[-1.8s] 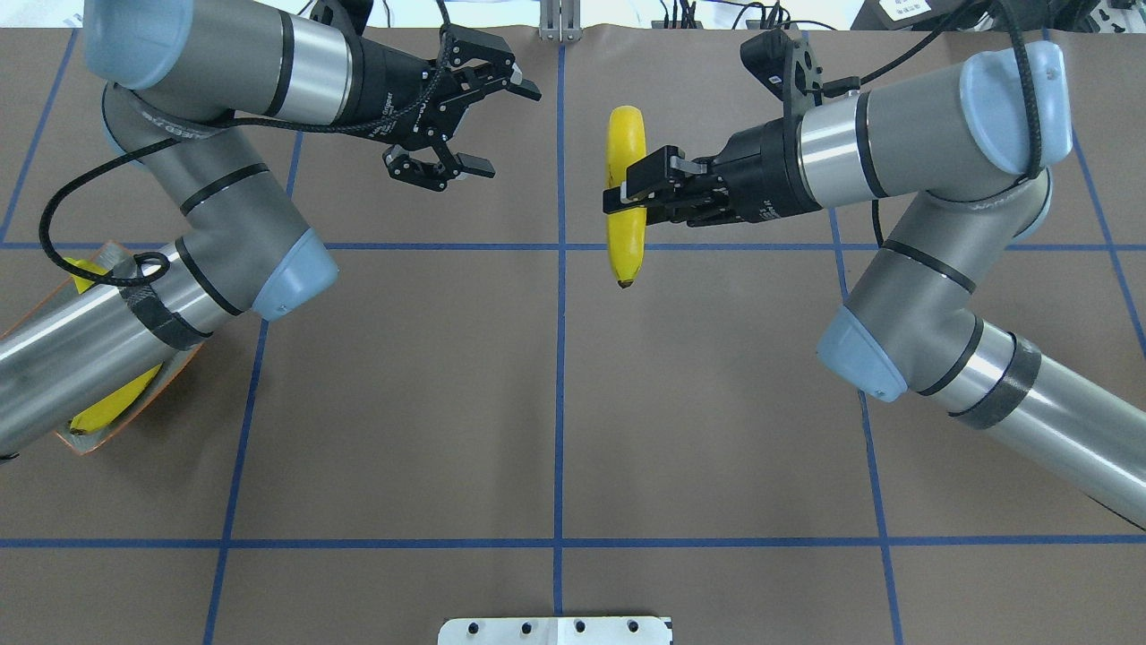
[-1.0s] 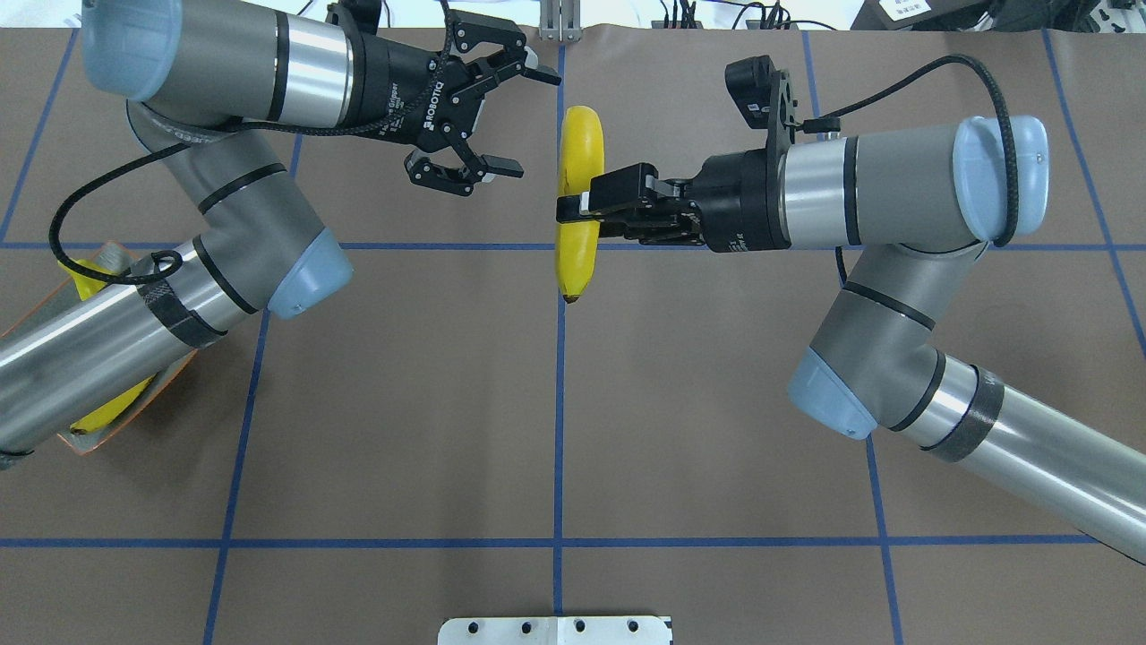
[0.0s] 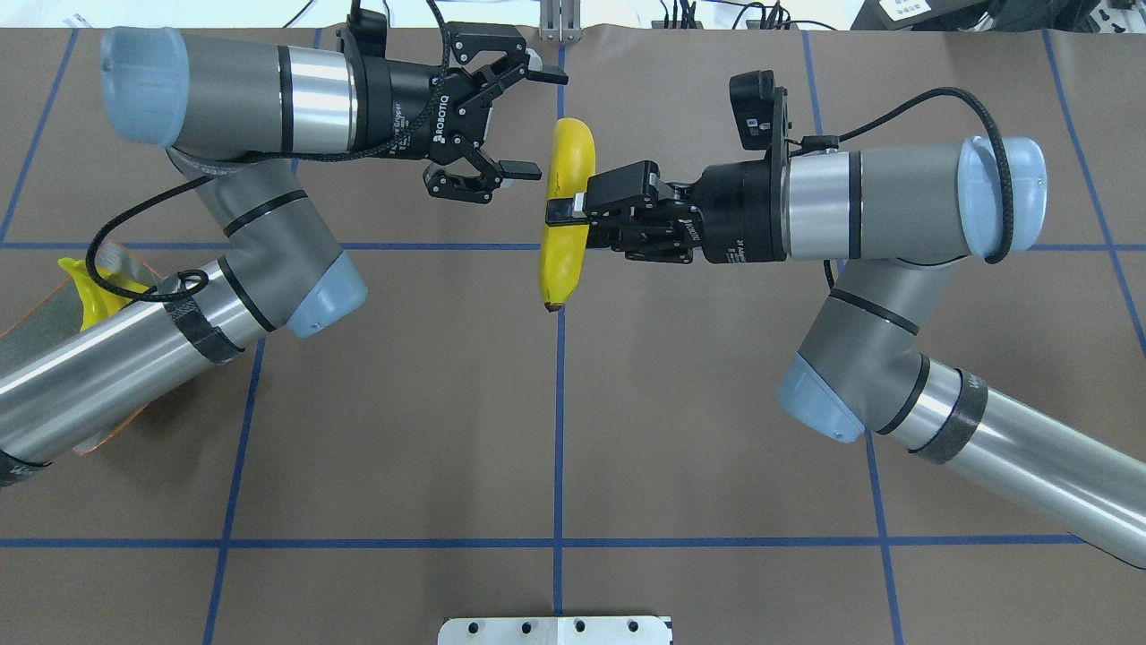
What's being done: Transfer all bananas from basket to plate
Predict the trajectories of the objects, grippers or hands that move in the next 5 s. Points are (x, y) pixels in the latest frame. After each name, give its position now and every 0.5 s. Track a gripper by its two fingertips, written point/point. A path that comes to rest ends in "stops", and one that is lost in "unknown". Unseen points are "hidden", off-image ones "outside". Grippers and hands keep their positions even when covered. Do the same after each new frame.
yellow banana: (566, 213) (564, 212) (563, 212) (562, 213) (425, 232) (288, 251) (150, 271) (101, 281) (51, 291) (2, 301) (10, 319)
robot's left gripper: (539, 167)/(563, 82) (554, 177)/(579, 95) (565, 181)/(589, 106) (576, 169)/(588, 131) (545, 181)/(558, 145) (388, 217)/(401, 192) (177, 235)/(191, 220) (49, 261)/(66, 255) outside/(12, 286) outside/(21, 285) (13, 301)/(38, 294)
robot's right gripper: (547, 216)/(567, 236) (545, 215)/(565, 235) (544, 214)/(564, 234) (544, 206)/(569, 231) (575, 189)/(611, 231) (669, 190)/(700, 227) (713, 194)/(746, 225) (730, 191)/(763, 220) (741, 197)/(775, 225) (756, 203)/(789, 231) (816, 207)/(855, 225)

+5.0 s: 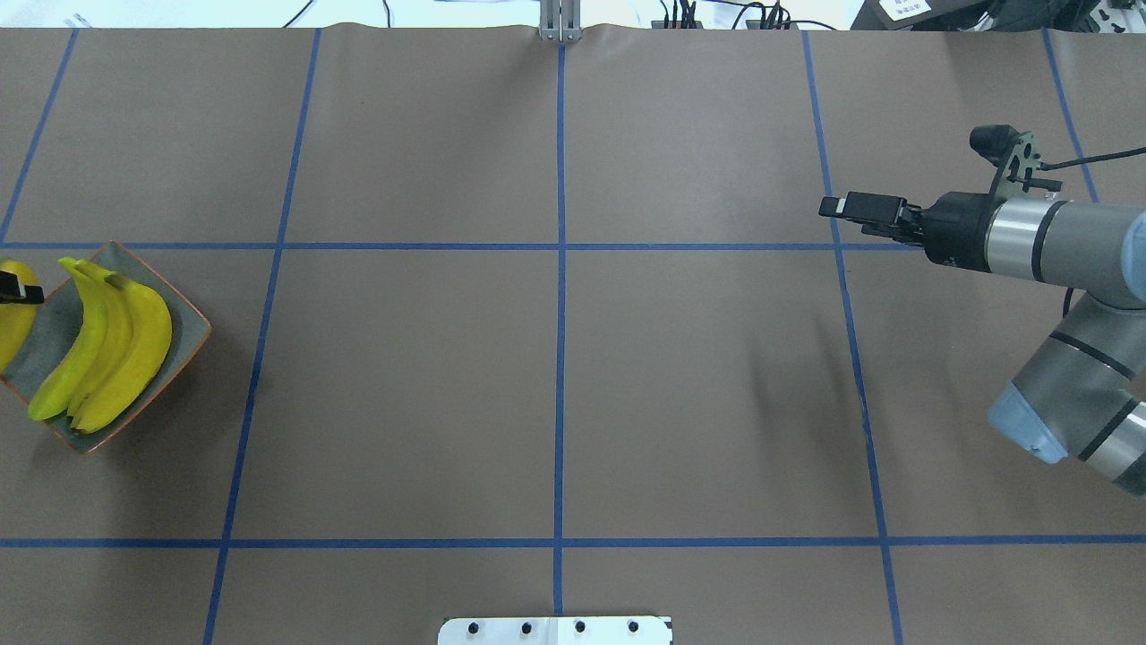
yellow banana: (11, 321) (30, 353) (47, 353) stops
robot's left gripper: (15, 303)/(40, 295) (44, 327)/(70, 320) (7, 311)/(62, 302) (4, 267)/(69, 255) outside/(47, 236) outside outside outside outside outside outside
robot's right gripper: (822, 207)/(861, 223) (876, 192)/(923, 196) (880, 186)/(928, 190) (911, 175)/(959, 181) (1046, 144)/(1102, 146) outside outside outside outside outside outside

